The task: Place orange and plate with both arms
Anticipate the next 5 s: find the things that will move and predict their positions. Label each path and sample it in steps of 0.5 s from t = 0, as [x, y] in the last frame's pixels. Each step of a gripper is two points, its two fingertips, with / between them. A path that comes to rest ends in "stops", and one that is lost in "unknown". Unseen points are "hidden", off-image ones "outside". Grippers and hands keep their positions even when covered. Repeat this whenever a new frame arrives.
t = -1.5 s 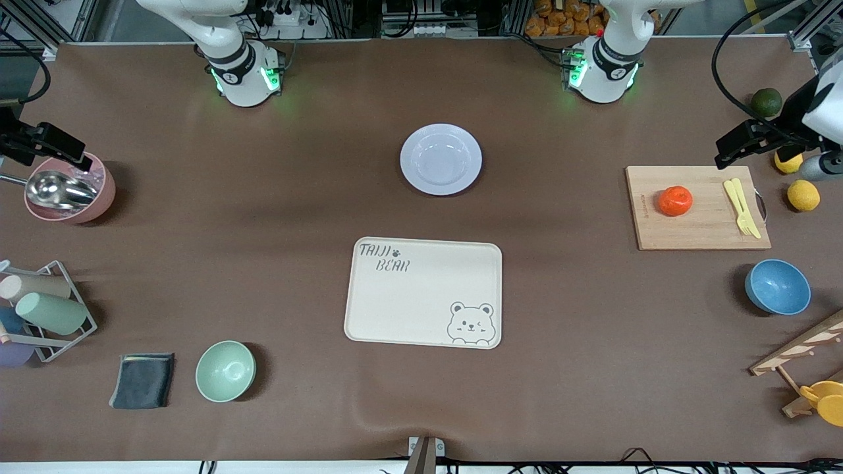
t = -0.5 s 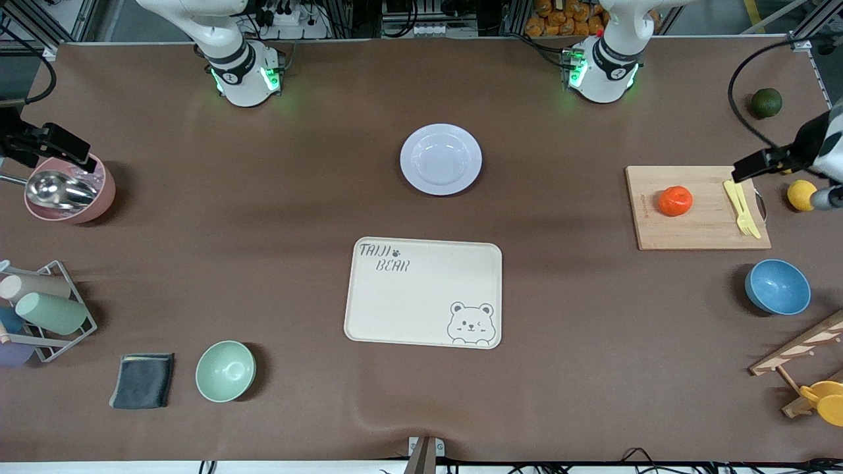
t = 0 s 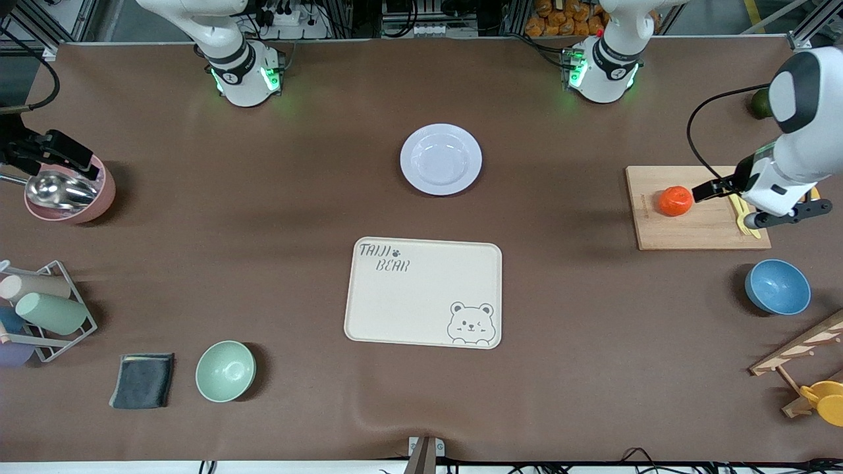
orange: [674, 200] [674, 200] [674, 200] [674, 200] [674, 200] [674, 201] [655, 217] [558, 207] [470, 165] hidden hidden
robot's left gripper: [697, 199]/[738, 189] [677, 199]/[712, 189] [675, 200]/[709, 191] [672, 201]/[704, 192] [666, 202]/[697, 193] [663, 205]/[688, 198] [647, 224]/[674, 219] [539, 208]/[567, 199] [455, 163]/[479, 152] [431, 152]/[454, 142] [419, 163]/[441, 151]
robot's right gripper: [41, 171]/[94, 175] [45, 172]/[98, 176] [45, 172]/[99, 176] [85, 185]/[138, 186] [98, 191]/[150, 190] [137, 217]/[184, 214] [140, 217]/[185, 215] [140, 217]/[185, 215] [140, 216]/[185, 215] [144, 215]/[188, 214] [198, 195]/[231, 195]

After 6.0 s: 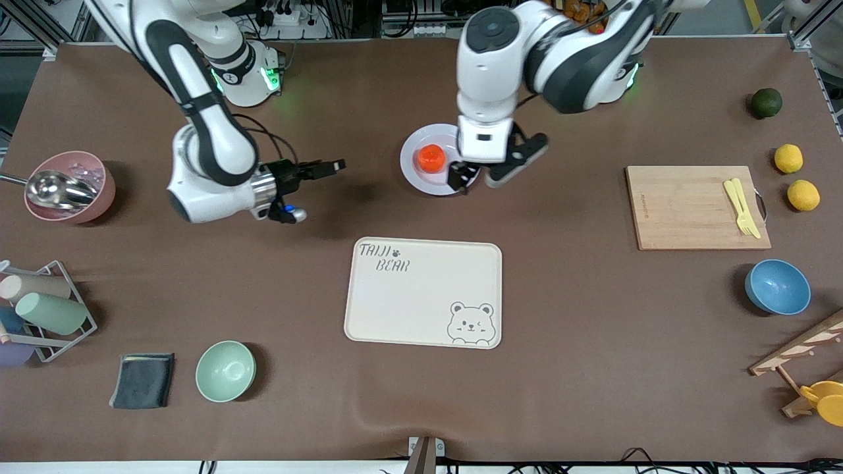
orange: [431, 158] [431, 158] [431, 158] [431, 158] [431, 158] [431, 158] [435, 158] [442, 161] [458, 171] [471, 187] [452, 249]
white round plate: [441, 159] [441, 159] [441, 159] [441, 159] [441, 159] [442, 159] [446, 159] [450, 160] [456, 166] [459, 177] [441, 237]
robot's left gripper: [464, 191]/[496, 167] [595, 231]/[633, 202] [680, 232]/[725, 207] [732, 202]/[782, 185] [749, 175]/[802, 157] [750, 174]/[797, 158] [746, 174]/[793, 158] [718, 176]/[765, 162] [703, 178]/[752, 167] [703, 182]/[751, 171] [700, 188]/[747, 177]
robot's right gripper: [324, 163]/[345, 162] [382, 157]/[402, 154] [402, 149]/[423, 146] [392, 161]/[411, 157] [397, 158]/[416, 155] [401, 158]/[417, 155] [414, 152]/[417, 152] [418, 154]/[421, 153] [425, 152]/[427, 152] [426, 165]/[428, 164] [409, 219]/[410, 219]

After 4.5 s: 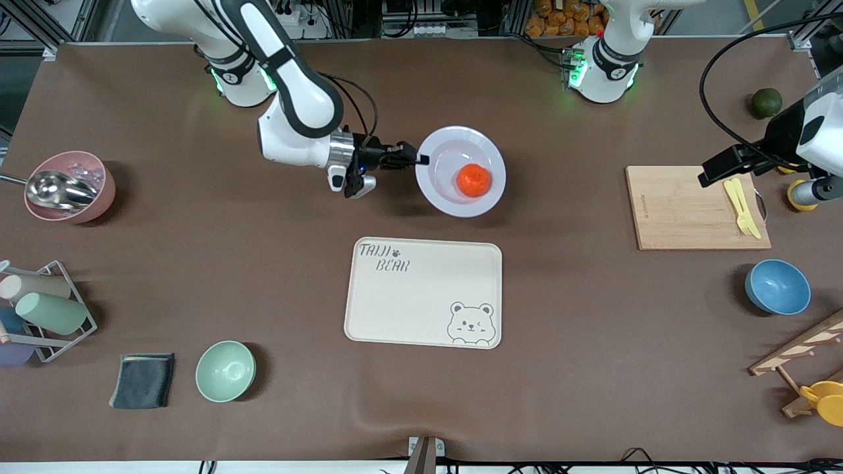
orange: [473, 180] [454, 243] [439, 278] [438, 290] [443, 297] stops
white round plate: [461, 171] [443, 231] [428, 267] [428, 279] [432, 287] [432, 293] stops
robot's left gripper: [702, 182]/[751, 171] [701, 188]/[748, 176] [697, 191]/[744, 180] [697, 192]/[744, 180] [697, 192]/[744, 180] [697, 192]/[744, 180] [697, 192]/[744, 180] [697, 192]/[744, 180] [703, 193]/[751, 181] [717, 191]/[766, 179] [717, 192]/[766, 181]
robot's right gripper: [427, 161]/[428, 160] [411, 212]/[412, 212] [394, 257]/[395, 257] [397, 265]/[398, 265] [400, 275]/[401, 275] [399, 281]/[401, 279] [372, 290]/[383, 282] [335, 293]/[353, 282] [252, 278]/[280, 263] [137, 237]/[177, 224] [39, 173]/[92, 168]

